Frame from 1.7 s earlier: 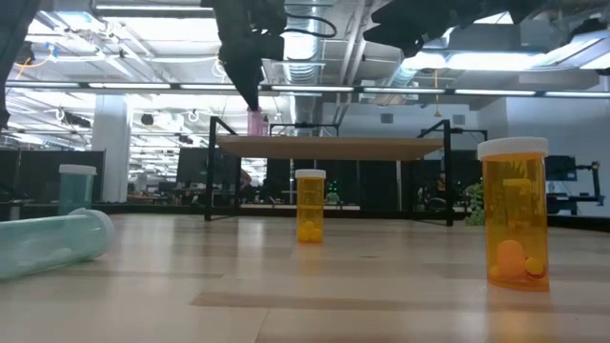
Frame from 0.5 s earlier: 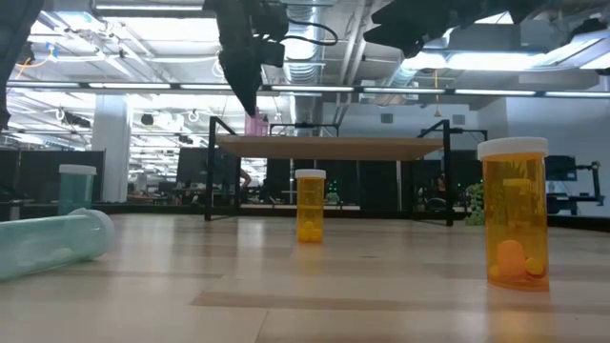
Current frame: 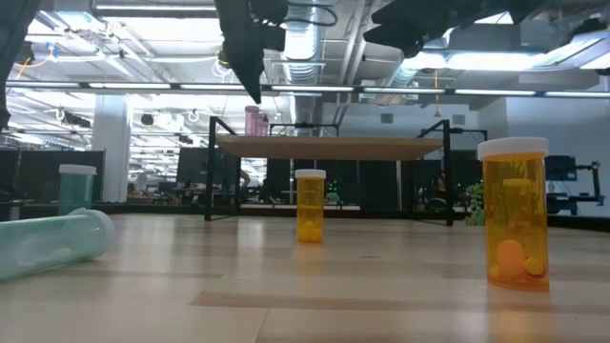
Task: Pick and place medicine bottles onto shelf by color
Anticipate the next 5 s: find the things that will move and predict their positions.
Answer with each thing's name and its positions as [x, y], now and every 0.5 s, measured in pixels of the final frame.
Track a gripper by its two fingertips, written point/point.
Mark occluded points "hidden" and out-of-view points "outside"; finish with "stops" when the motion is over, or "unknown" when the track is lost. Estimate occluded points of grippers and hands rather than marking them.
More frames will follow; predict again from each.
robot's left gripper: [258, 103]/[257, 101] [255, 55]/[254, 51] outside outside outside outside outside outside outside [136, 100]/[120, 79] [68, 128]/[44, 113]
robot's right gripper: [371, 20]/[363, 40] [372, 21]/[364, 41] [373, 18]/[364, 38] [406, 8]/[386, 36] [448, 10]/[424, 43] [410, 37]/[388, 63] [381, 70]/[362, 92] [375, 70]/[357, 91] [363, 20]/[349, 49] [357, 20]/[341, 47] [359, 16]/[342, 45]

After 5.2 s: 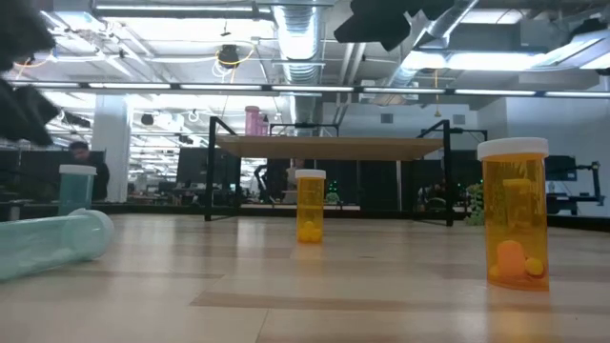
teal medicine bottle: [76, 197] [76, 197] [76, 197] [76, 197] [76, 197] [78, 198] [86, 199] [102, 201] [94, 206] [70, 213] [46, 220]
robot's left gripper: [47, 144]/[22, 128] [41, 192]/[19, 178] [57, 192]/[27, 173] [63, 203]/[21, 195] [81, 221]/[45, 217] [92, 234]/[70, 235] [89, 232]/[75, 232] [154, 188]/[141, 183] [146, 201]/[133, 197] [110, 171]/[91, 163] [49, 194]/outside
robot's right gripper: [355, 10]/[339, 40] [350, 3]/[334, 34] [345, 1]/[331, 31] outside/[328, 25] outside/[328, 25] outside/[328, 25] outside/[327, 26] [322, 21]/[316, 45] [324, 17]/[317, 42] stops

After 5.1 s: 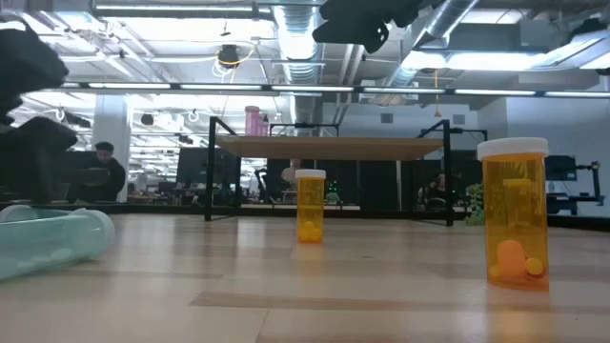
teal medicine bottle: [41, 221] [41, 221] [41, 219] [46, 191] [146, 94] [189, 84] [189, 85] [189, 85] [188, 84] [185, 67] [191, 10]
robot's left gripper: [43, 204]/outside [44, 240]/outside [31, 243]/outside [35, 205]/[5, 204] [140, 113]/[124, 109] [179, 101]/[170, 98] [179, 101]/[170, 98] [179, 101]/[170, 97] [186, 100]/[174, 96] [184, 46]/[166, 34] outside
robot's right gripper: [323, 14]/[315, 39] [323, 15]/[316, 40] [323, 15]/[316, 40] [323, 15]/[316, 40] [282, 27]/[278, 54] [220, 54]/[230, 76] [195, 65]/[209, 85] [201, 76]/[208, 85] [201, 75]/[208, 85] [201, 74]/[208, 84] outside/[233, 9]

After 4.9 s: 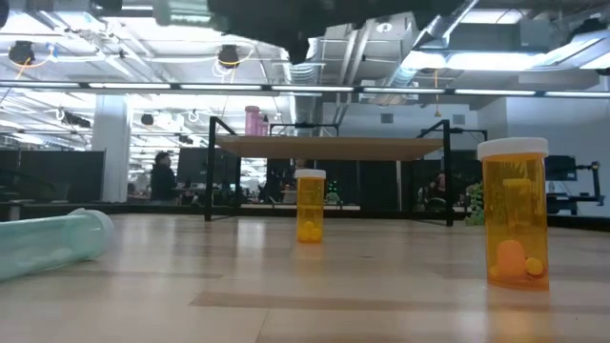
robot's right gripper: [214, 7]/[218, 22] outside outside outside outside outside stops

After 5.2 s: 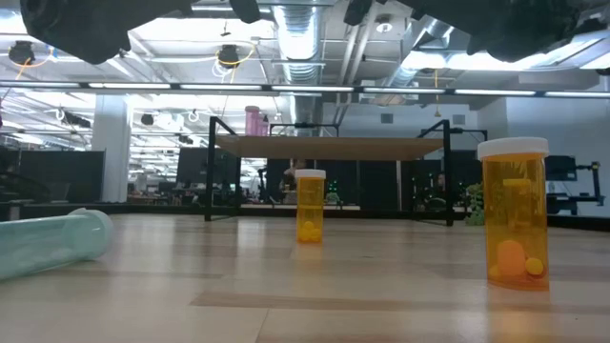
teal medicine bottle: hidden hidden hidden hidden hidden hidden hidden [296, 2] [296, 21] [295, 39] [295, 40]
robot's left gripper: outside outside outside outside outside outside outside outside [308, 41]/[308, 33] [308, 48]/[308, 40] [307, 51]/[307, 43]
robot's right gripper: outside outside outside outside outside outside outside [294, 6]/[293, 32] [345, 7]/[340, 31] [323, 7]/[318, 29] [301, 15]/[297, 38]

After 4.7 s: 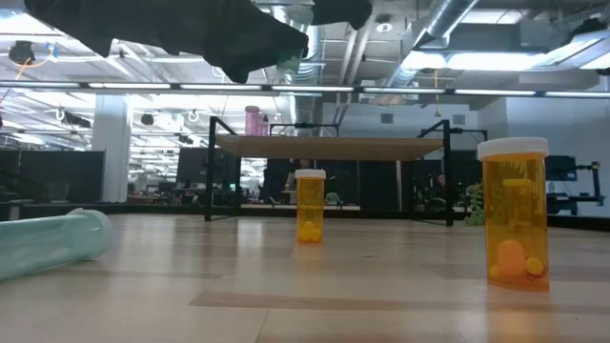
teal medicine bottle: [295, 40] [295, 40] [295, 41] [295, 43] [295, 48] [295, 57] [294, 70] [302, 75] [304, 91] [303, 103] [301, 112]
robot's left gripper: [308, 50]/[308, 42] [307, 51]/[307, 44] [307, 51]/[308, 43] [307, 51]/[308, 43] [303, 69]/[306, 58] [280, 98]/[284, 92] [248, 97]/[254, 94] [248, 99]/[253, 97] [250, 109]/[257, 106] [248, 113]/[255, 109] [248, 115]/[254, 111]
robot's right gripper: outside/[305, 25] [299, 11]/[295, 34] [299, 16]/[295, 31] [299, 17]/[296, 31] [300, 19]/[296, 32] [299, 34]/[296, 45] [296, 56]/[296, 63] [303, 58]/[305, 64] [305, 76]/[307, 81] [292, 94]/[295, 98] [297, 108]/[301, 113]

